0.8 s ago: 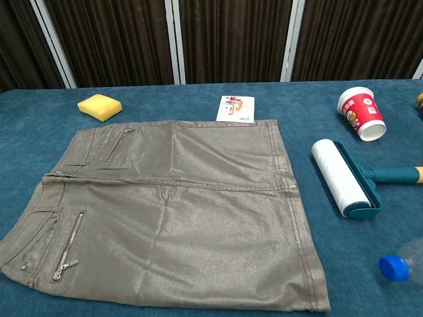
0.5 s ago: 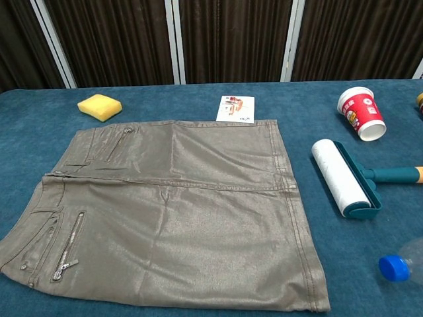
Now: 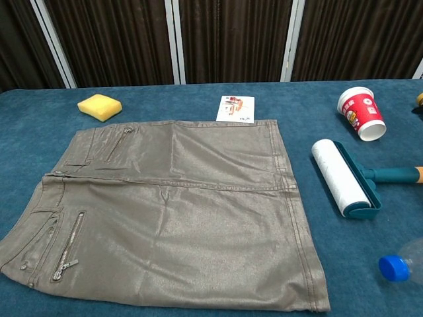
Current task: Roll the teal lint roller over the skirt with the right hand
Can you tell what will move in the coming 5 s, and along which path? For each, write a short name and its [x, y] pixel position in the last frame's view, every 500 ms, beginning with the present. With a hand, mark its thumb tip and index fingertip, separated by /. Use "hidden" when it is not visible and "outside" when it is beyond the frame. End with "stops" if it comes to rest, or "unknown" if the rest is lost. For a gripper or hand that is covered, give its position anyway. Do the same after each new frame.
teal lint roller: [360, 178] [360, 178] [357, 177] [349, 168] [277, 184] [217, 202] [218, 213] [273, 179] [249, 199] [220, 223] [266, 189]
five-fingered robot hand: [422, 158]/[412, 111] [404, 187]/[369, 139] [397, 182]/[371, 159] [389, 163]/[378, 158] [319, 162]/[306, 155] [259, 165]/[246, 158] [258, 177]/[244, 171] [308, 146]/[294, 142] [287, 162]/[273, 157] [260, 179]/[246, 173] [302, 151]/[289, 146]

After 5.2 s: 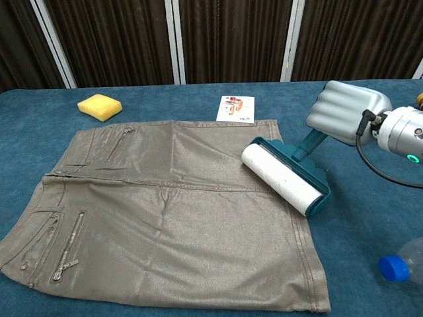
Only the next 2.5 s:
teal lint roller: [294, 170] [264, 192] [203, 239] [257, 201] [338, 170] [362, 171]
five-fingered robot hand: [330, 135]/[316, 131] [301, 153]/[287, 149] [241, 193]/[227, 186] [293, 163]/[279, 157] [383, 147]/[361, 133] [422, 165]/[373, 125]

